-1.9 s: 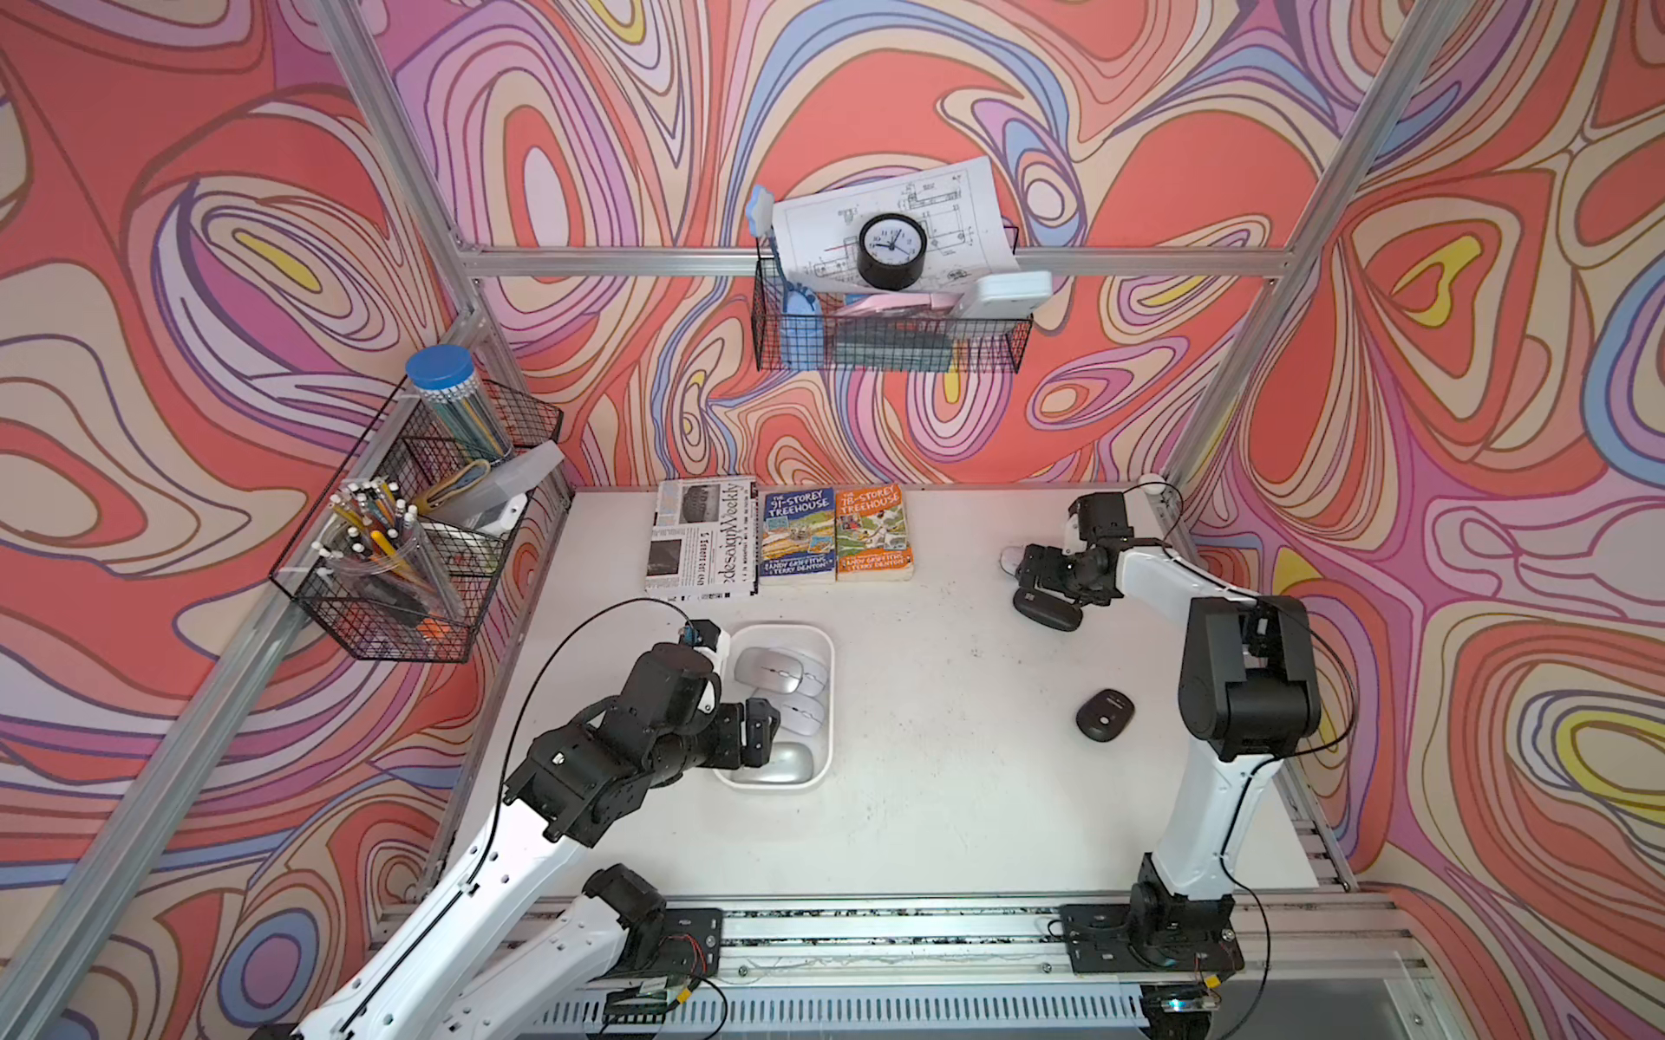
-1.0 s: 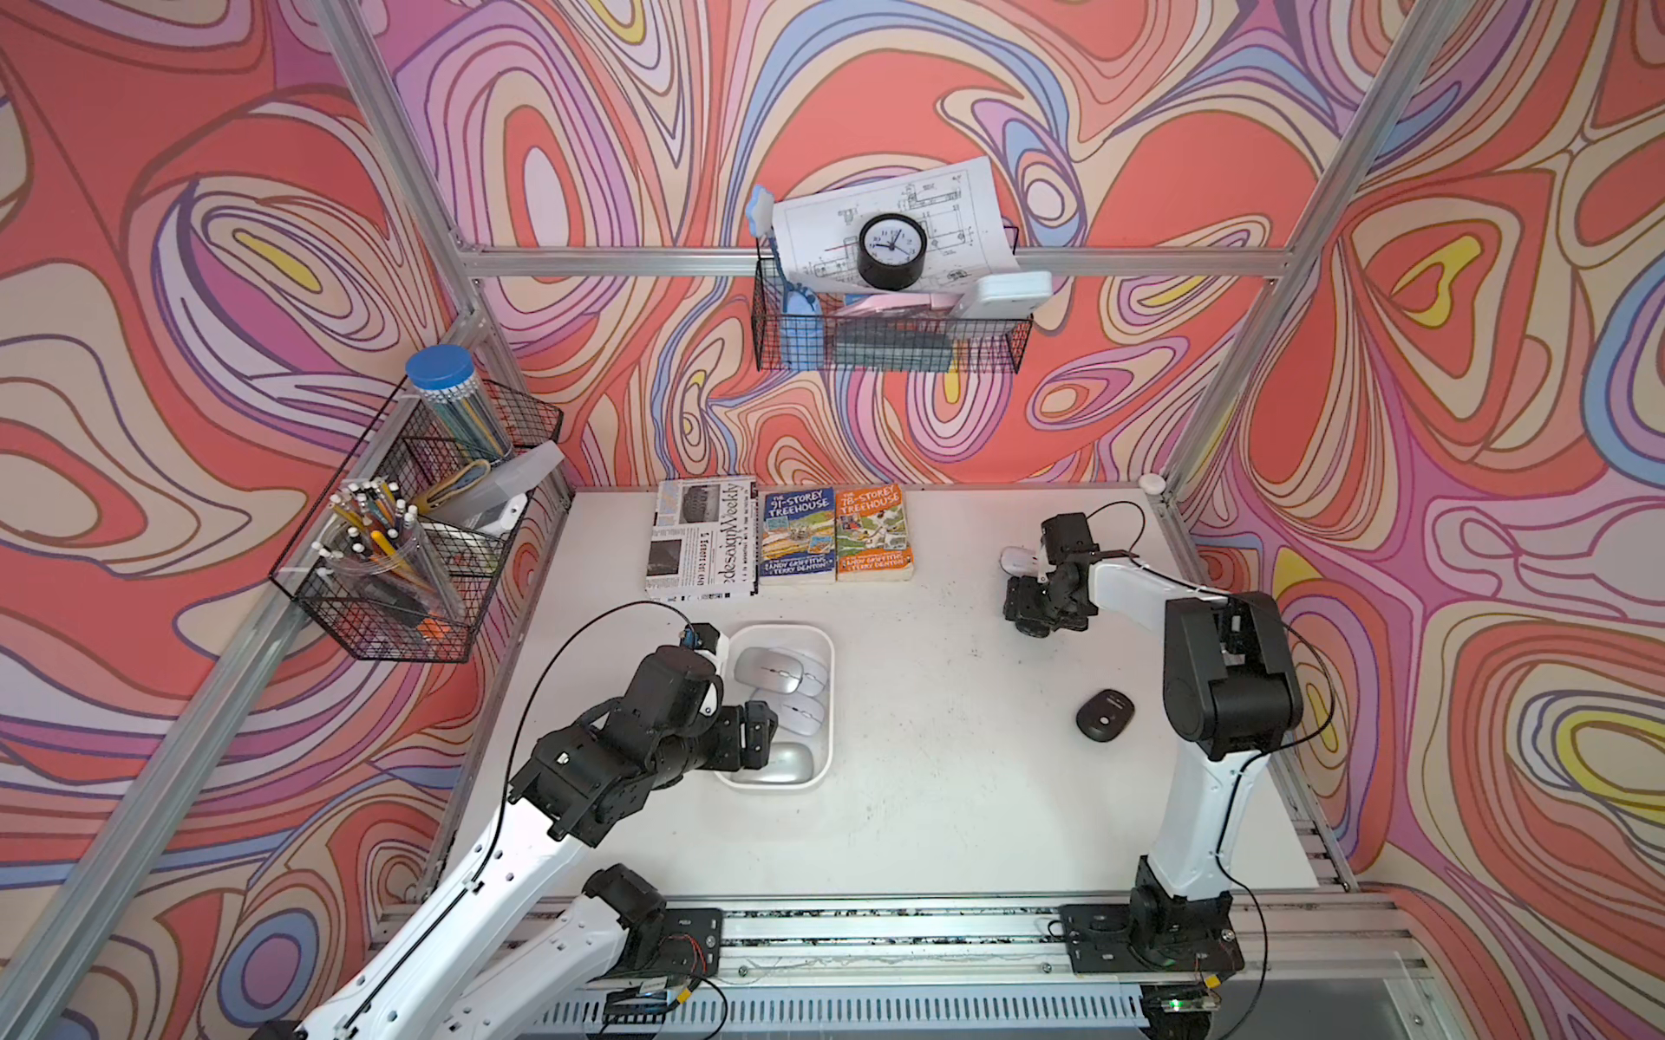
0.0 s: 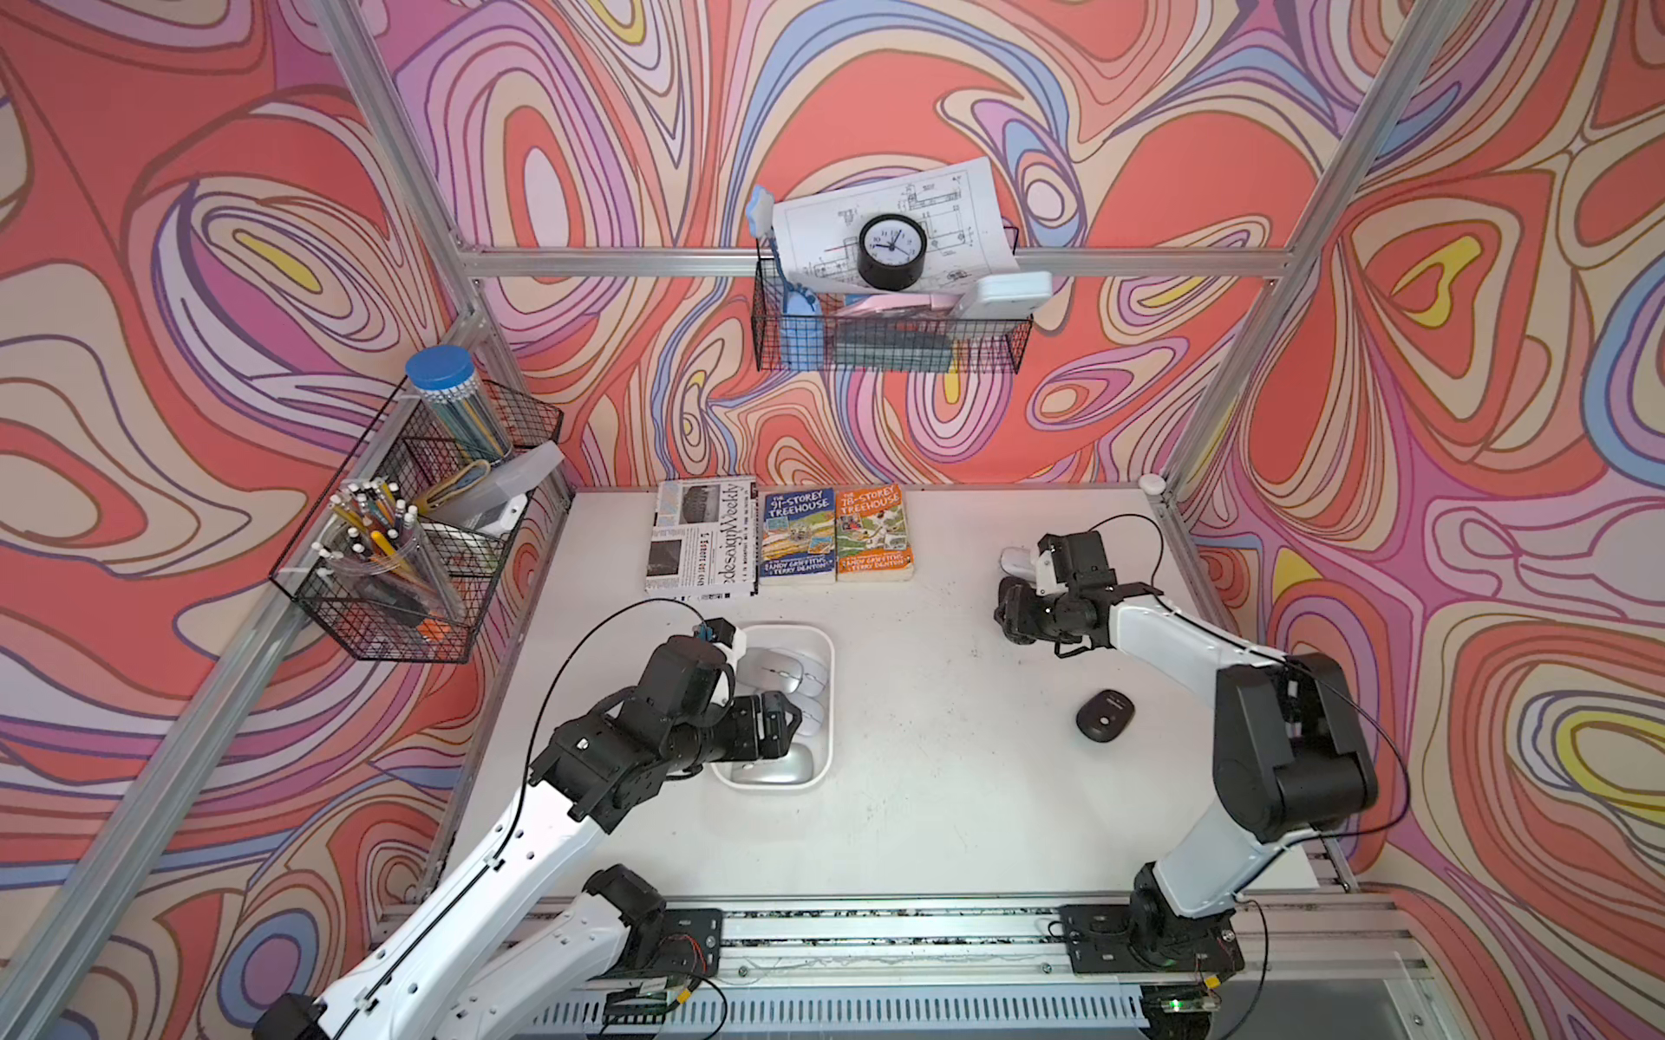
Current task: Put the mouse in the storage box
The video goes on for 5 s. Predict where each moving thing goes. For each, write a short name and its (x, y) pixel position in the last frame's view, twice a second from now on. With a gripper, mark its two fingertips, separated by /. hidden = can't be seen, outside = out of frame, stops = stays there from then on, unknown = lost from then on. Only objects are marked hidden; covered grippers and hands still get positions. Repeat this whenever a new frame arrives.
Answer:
long black mouse: (1012, 603) (944, 637) (903, 677) (884, 691) (864, 690) (791, 673) hidden hidden hidden hidden (770, 720)
robot's left gripper: (742, 719)/(799, 715) (797, 702)/(839, 693) (839, 693)/(877, 684) (876, 699)/(899, 694) (879, 688)/(887, 687) (766, 669)/(777, 671) (759, 682)/(769, 684) (750, 689)/(765, 692) (752, 701)/(802, 708) (746, 701)/(803, 704) (716, 722)/(778, 722)
robot's right gripper: (998, 615)/(1031, 621) (929, 673)/(953, 659) (892, 715)/(910, 691) (876, 722)/(893, 695) (870, 730)/(897, 688) (886, 719)/(926, 678) (888, 712)/(930, 673) (893, 703)/(940, 667) (907, 683)/(959, 657) (965, 582)/(1019, 597) (996, 547)/(1049, 566)

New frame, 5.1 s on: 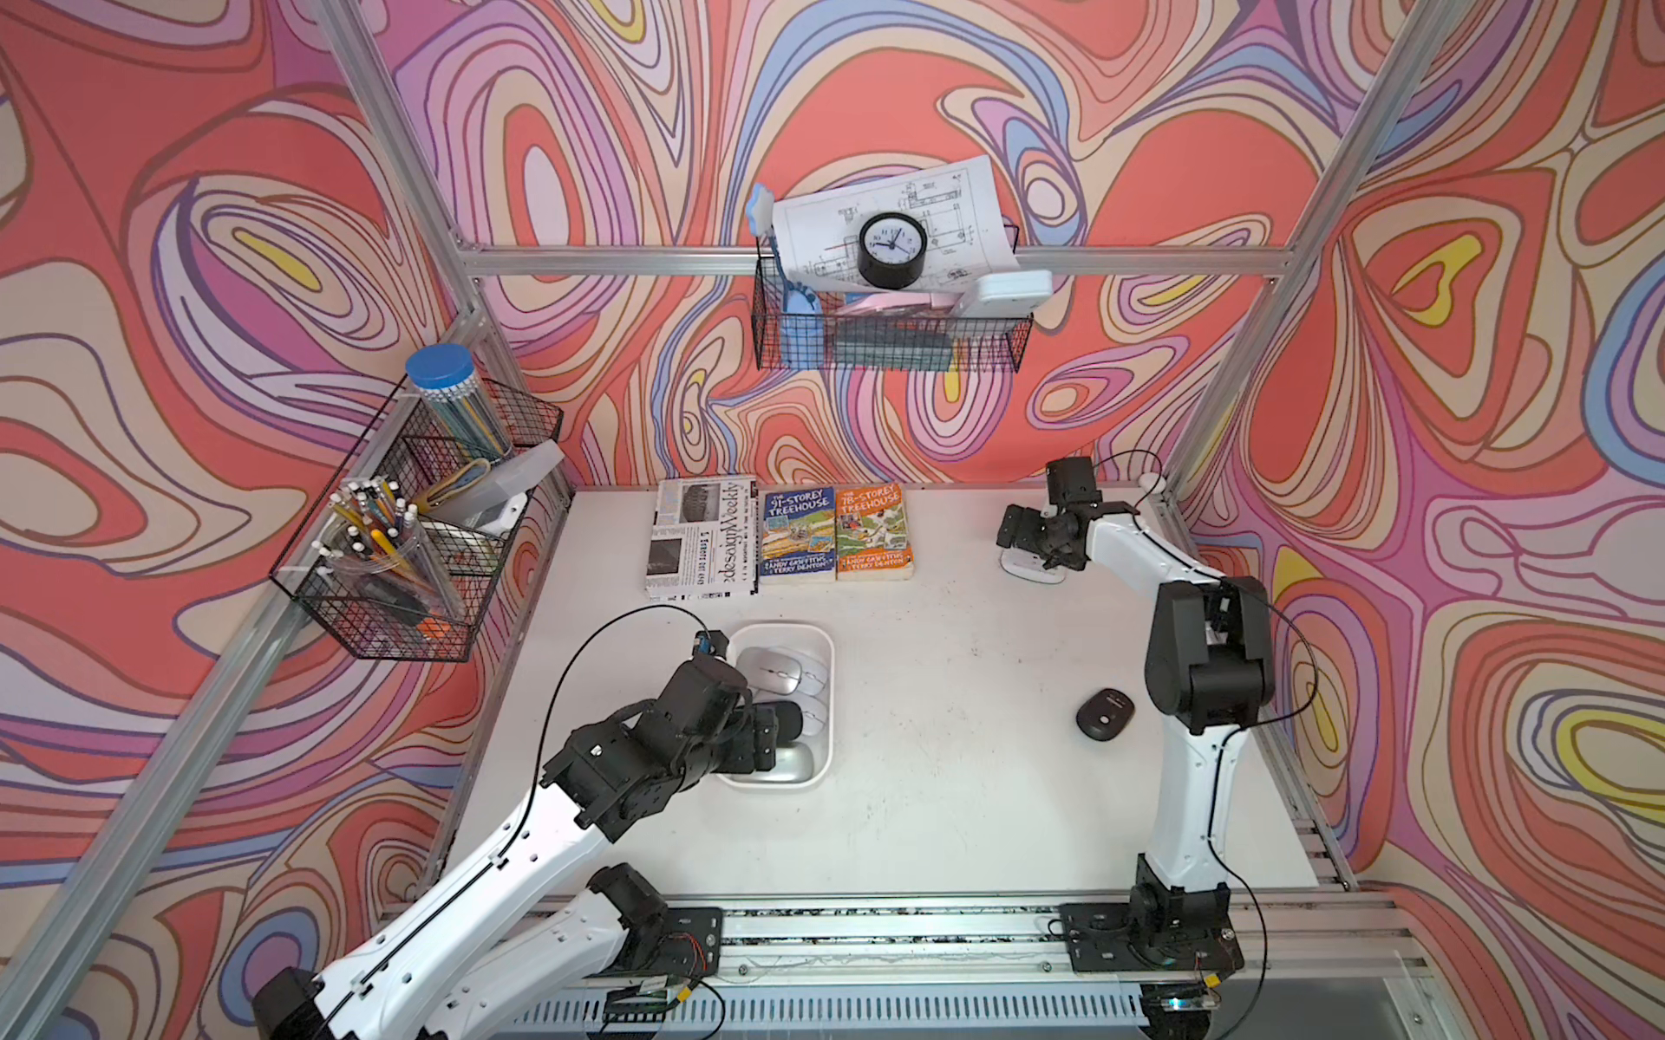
white mouse: (1033, 564) (1033, 564) (1026, 571) (1021, 576) (1015, 581) (997, 569) (935, 643) (903, 674) (877, 691) (864, 694) hidden
robot's left gripper: (713, 725)/(776, 726) (711, 728)/(774, 729) (712, 729)/(775, 730) (712, 729)/(775, 730) (712, 731)/(775, 732) (742, 728)/(801, 728) (810, 684)/(856, 681) (852, 682)/(894, 676) (872, 675)/(892, 672) (836, 679)/(845, 678) (749, 709)/(759, 709)
robot's right gripper: (1001, 534)/(1053, 551) (998, 536)/(1049, 546) (998, 562)/(1044, 573) (998, 580)/(1040, 586) (1002, 581)/(1035, 587) (982, 581)/(1012, 588) (917, 678)/(936, 659) (890, 703)/(906, 677) (863, 719)/(878, 688) (851, 726)/(880, 676) (866, 691)/(912, 652)

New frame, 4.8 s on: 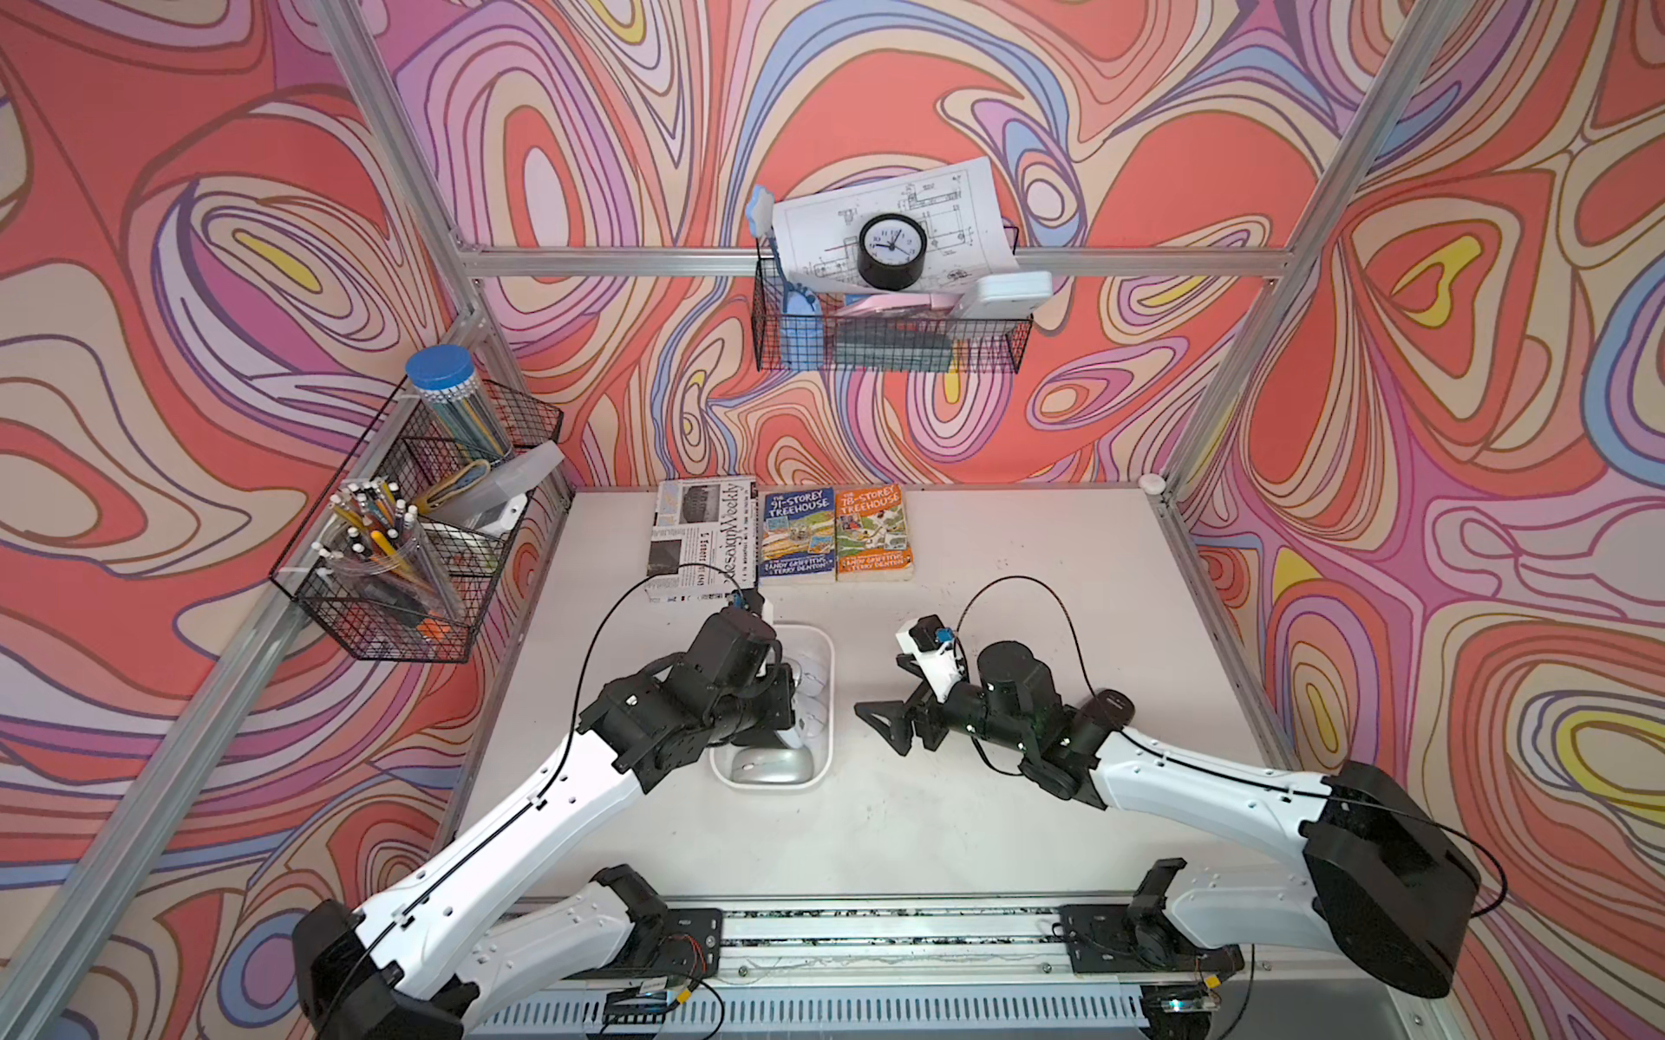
robot's left gripper: (783, 687)/(792, 686) (744, 719)/(754, 719) (751, 722)/(761, 724) (745, 722)/(754, 724) (750, 719)/(758, 722) (753, 719)/(762, 721) (755, 720)/(763, 723) (756, 721)/(765, 724) (755, 720)/(797, 733) (758, 716)/(813, 729) (761, 713)/(824, 724)
robot's right gripper: (858, 707)/(897, 662) (874, 681)/(924, 646) (881, 687)/(932, 654) (878, 688)/(928, 656) (876, 689)/(925, 658) (880, 685)/(930, 655) (882, 683)/(931, 654) (882, 682)/(932, 653) (881, 677)/(931, 649) (888, 672)/(939, 647) (1031, 625)/(1094, 648)

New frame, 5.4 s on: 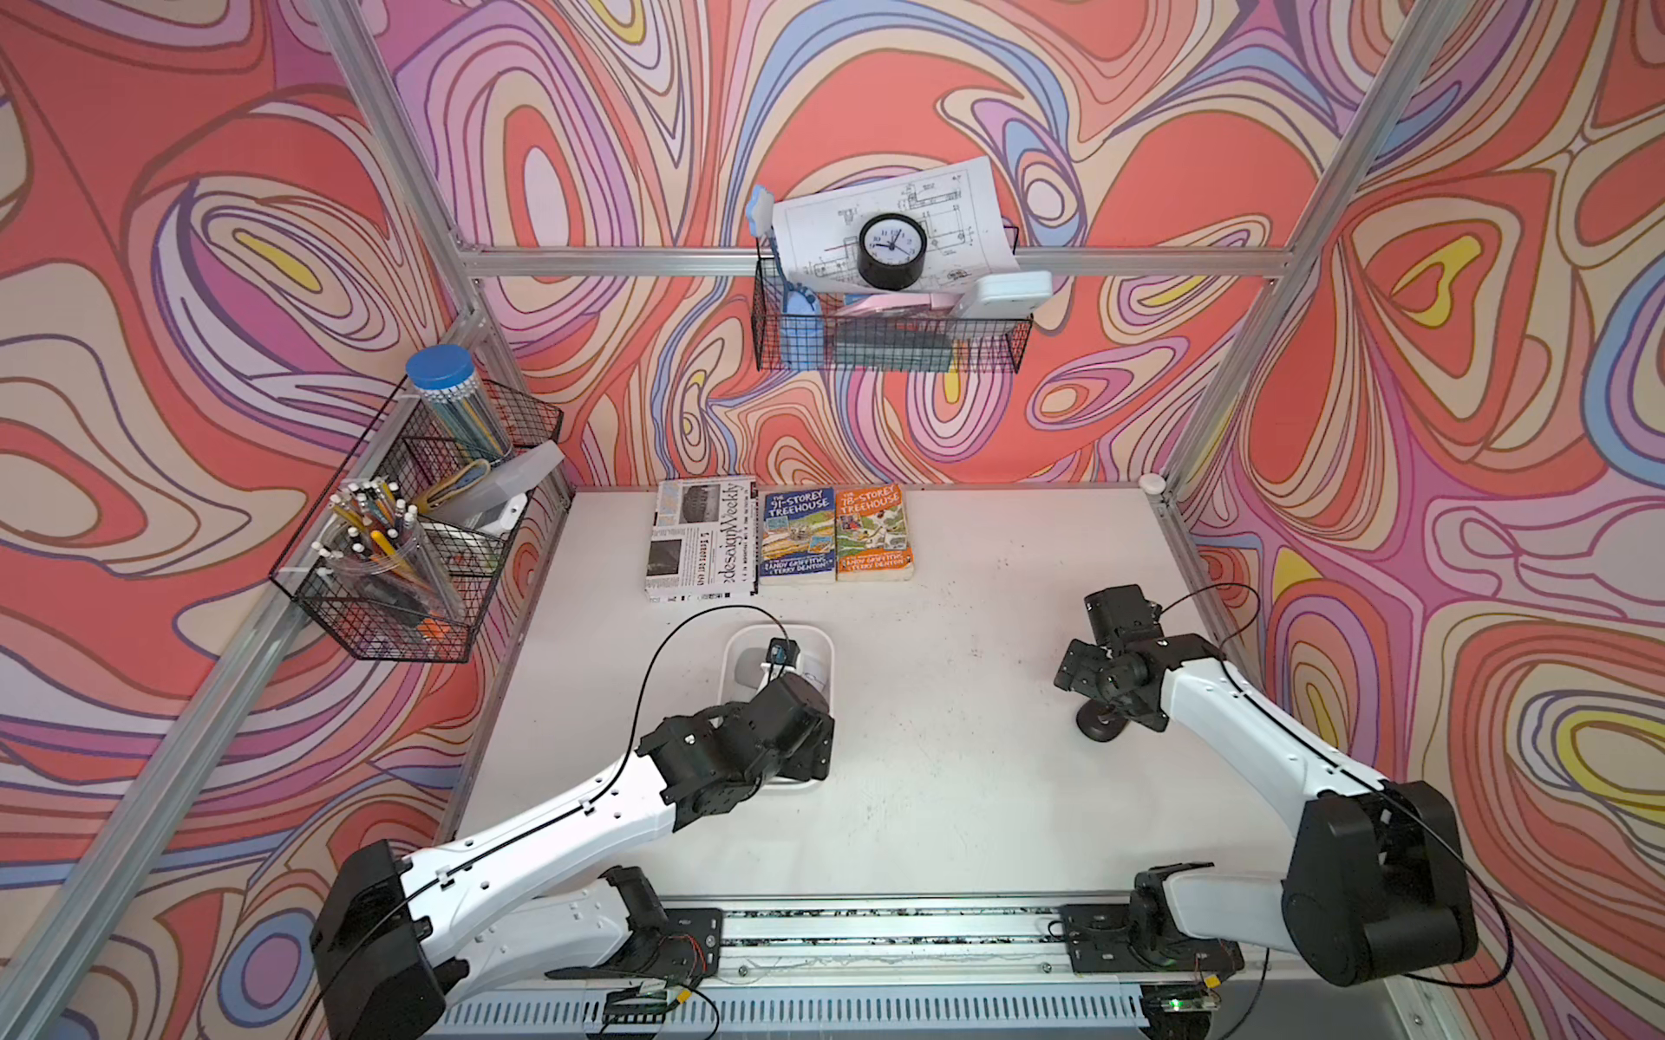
rounded black mouse: (1106, 715) (1106, 715) (1105, 715) (1096, 706) (1023, 647) (920, 675) (879, 699) (877, 715) (877, 720) (832, 705) hidden
robot's left gripper: (765, 720)/(826, 731) (765, 724)/(827, 735) (765, 724)/(826, 735) (768, 725)/(829, 737) (786, 719)/(840, 720) (835, 720)/(877, 720) (855, 719)/(888, 719) (867, 708)/(882, 707) (862, 709)/(866, 709) (821, 690)/(825, 690) (761, 664)/(765, 665)
robot's right gripper: (1074, 675)/(1140, 705) (1066, 702)/(1129, 734) (1066, 710)/(1119, 740) (1076, 709)/(1112, 731) (996, 656)/(1027, 661) (895, 712)/(911, 679) (869, 732)/(880, 690) (867, 748)/(875, 704) (865, 762)/(877, 699) (867, 755)/(888, 689) (876, 756)/(900, 692)

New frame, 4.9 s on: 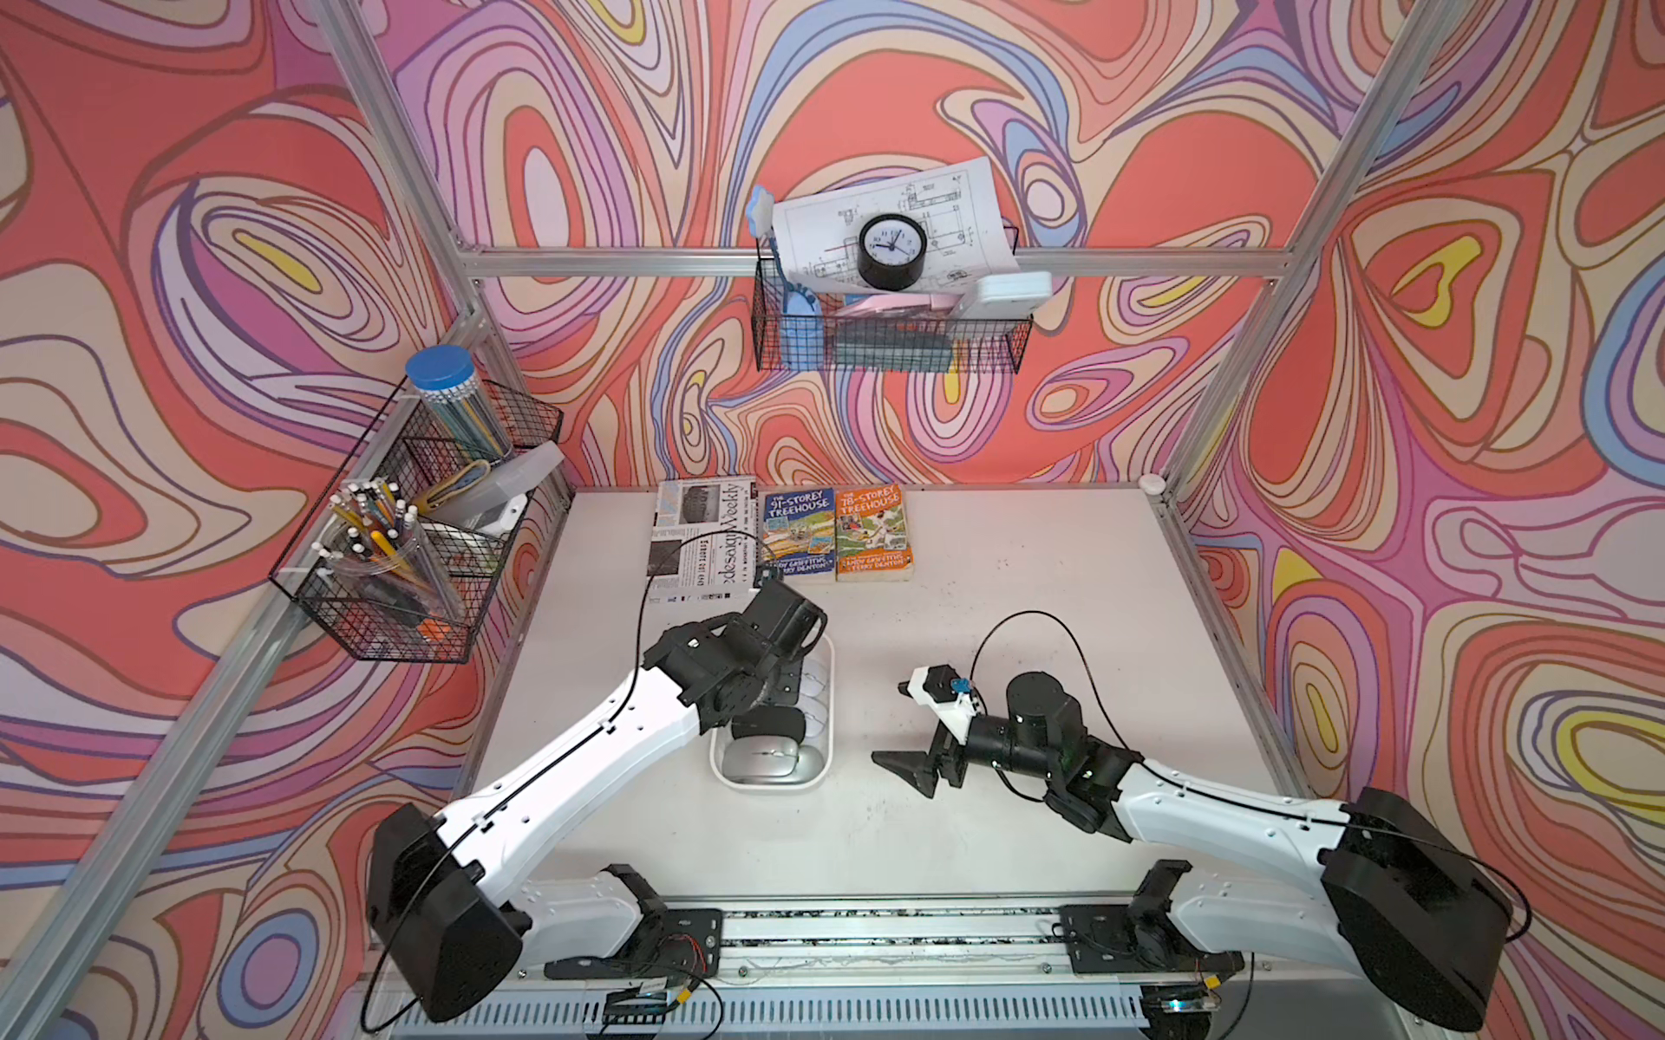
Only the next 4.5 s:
robot's left gripper: (765, 662)/(769, 662) (753, 662)/(757, 663) (755, 663)/(758, 665) (760, 665)/(799, 677) (733, 641)/(794, 649) (657, 660)/(720, 655) (626, 669)/(688, 664) (640, 645)/(701, 644) (638, 626)/(700, 623) (637, 626)/(699, 624)
robot's right gripper: (875, 755)/(899, 691) (877, 756)/(902, 692) (878, 754)/(904, 691) (878, 753)/(904, 691) (899, 700)/(942, 652) (1008, 613)/(1076, 608) (1059, 625)/(1127, 634) (1057, 595)/(1120, 603) stops

